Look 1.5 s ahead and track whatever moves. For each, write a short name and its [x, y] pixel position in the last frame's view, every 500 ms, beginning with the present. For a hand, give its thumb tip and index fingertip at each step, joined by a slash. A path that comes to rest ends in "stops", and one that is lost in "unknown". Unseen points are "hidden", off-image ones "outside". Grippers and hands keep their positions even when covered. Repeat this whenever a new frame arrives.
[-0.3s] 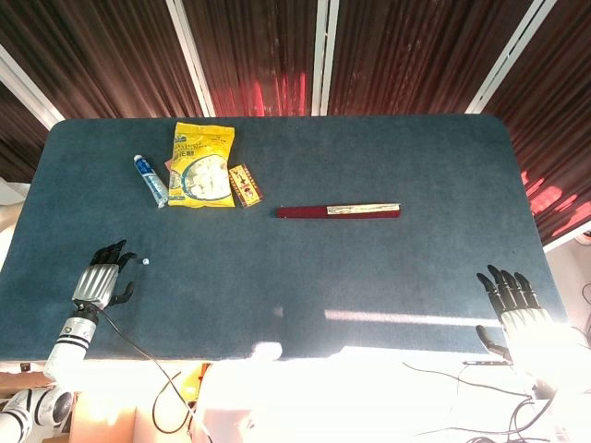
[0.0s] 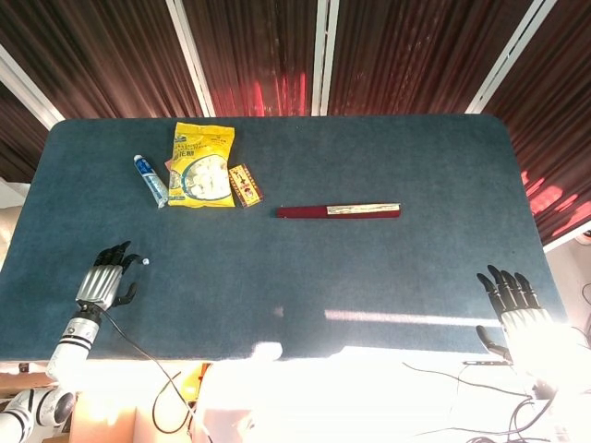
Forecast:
left robot hand: [134, 283]/[142, 260] [137, 285]/[144, 261] [140, 289]/[147, 263] [138, 299]/[146, 266]

